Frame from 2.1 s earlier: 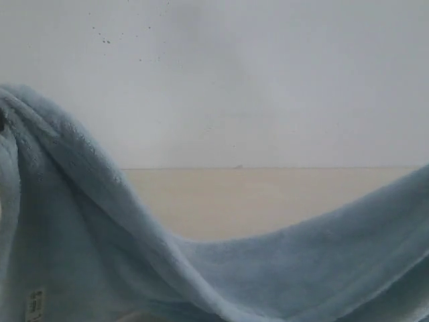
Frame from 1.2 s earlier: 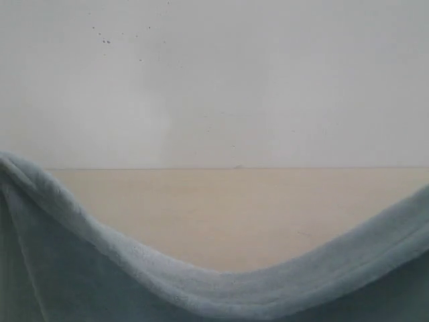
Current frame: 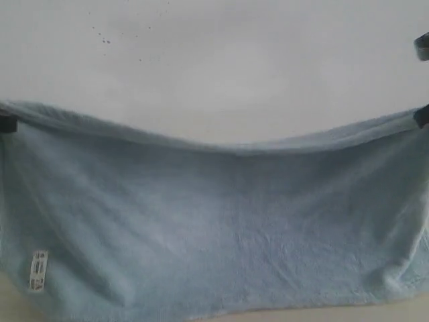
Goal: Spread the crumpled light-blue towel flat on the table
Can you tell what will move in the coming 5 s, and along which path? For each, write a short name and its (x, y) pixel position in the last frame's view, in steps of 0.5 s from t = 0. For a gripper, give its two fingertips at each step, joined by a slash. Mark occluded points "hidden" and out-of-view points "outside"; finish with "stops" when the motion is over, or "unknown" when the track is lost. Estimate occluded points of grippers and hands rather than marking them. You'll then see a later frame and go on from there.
light-blue towel: (209, 218) (213, 246) (217, 274) (218, 255) stops
robot's left gripper: outside outside outside (28, 141)/(54, 145) (7, 160)/(45, 164) (0, 237)/(4, 237) (13, 259)/(16, 259) (44, 295)/(47, 296) (44, 300)/(46, 301) (45, 299)/(47, 300) (45, 311)/(48, 312)
robot's right gripper: outside outside outside (392, 136)/(410, 127) (390, 146)/(404, 141) (419, 233)/(419, 233) (412, 262)/(413, 262) (408, 253)/(408, 253) (411, 261)/(411, 261) (427, 275)/(427, 275) (425, 276)/(425, 276)

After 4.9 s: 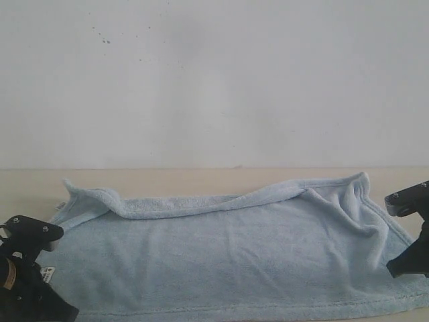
light-blue towel: (219, 254) (219, 262) (220, 270) (220, 276) (220, 279) (220, 279) (220, 279) (220, 279) (220, 279) (220, 279) (214, 276)
robot's left gripper: (45, 311)/(48, 312) (35, 317)/(37, 318) outside outside (14, 259)/(16, 260) (38, 211)/(68, 220) (26, 229)/(60, 232) (32, 228)/(67, 228) (27, 235)/(61, 229) (46, 241)/(77, 233) (79, 205)/(82, 204)
robot's right gripper: (426, 272)/(426, 272) outside outside outside outside (425, 237)/outside (425, 236)/outside (425, 235)/outside (425, 235)/outside (425, 236)/outside (423, 243)/outside

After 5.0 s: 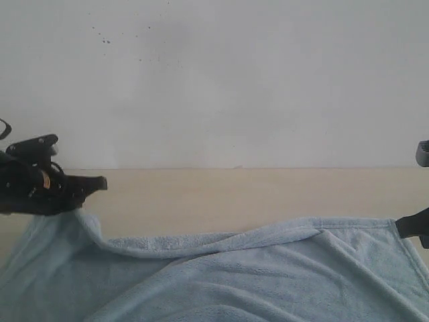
robot's left gripper: (79, 205)/(82, 204) (44, 208)/(84, 202) (19, 251)/(50, 252) (1, 310)/(3, 310) outside outside outside outside/(2, 266) (27, 261)/(30, 261) stops
robot's right gripper: (423, 243)/outside (416, 256)/(426, 255) (408, 256)/(418, 255) (391, 255)/(401, 255) (388, 256)/(398, 256) (387, 256)/(397, 256) (367, 261)/(376, 260) (293, 259)/(301, 256) (226, 256)/(232, 253) (204, 255)/(210, 252) (189, 194)/(195, 192)

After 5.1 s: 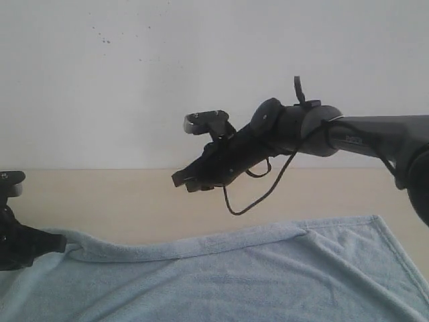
robot's left gripper: (29, 261)/(31, 261) (33, 257)/(35, 257) (34, 257)/(36, 256) (44, 253)/(46, 253) (59, 249)/(61, 249) (60, 248)/(63, 248) (60, 248)/(63, 248) (52, 247)/(55, 247) (4, 232)/(7, 231) outside outside
robot's right gripper: (187, 189)/(194, 187) (122, 265)/(129, 260) (132, 278)/(138, 273) (161, 236)/(168, 232) (199, 208)/(205, 206) (188, 198)/(193, 196) (249, 219)/(256, 216) (364, 275)/(374, 272) (413, 241)/(414, 241) (410, 252)/(410, 252) (411, 250)/(411, 250)

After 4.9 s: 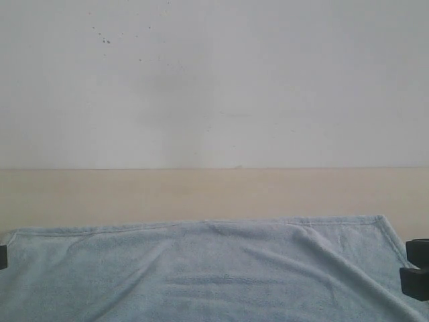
robot's left gripper: outside (13, 297)/(16, 297) outside (22, 302)/(25, 302) (23, 281)/(26, 281) (21, 281)/(24, 281) (22, 280)/(25, 280) (23, 278)/(26, 278) (24, 276)/(27, 276) (14, 216)/(17, 216) outside
robot's right gripper: (410, 251)/(411, 251) (398, 294)/(398, 294) outside outside outside (393, 221)/(394, 221) (396, 232)/(396, 232) (393, 244)/(394, 244) (412, 222)/(413, 222) outside outside

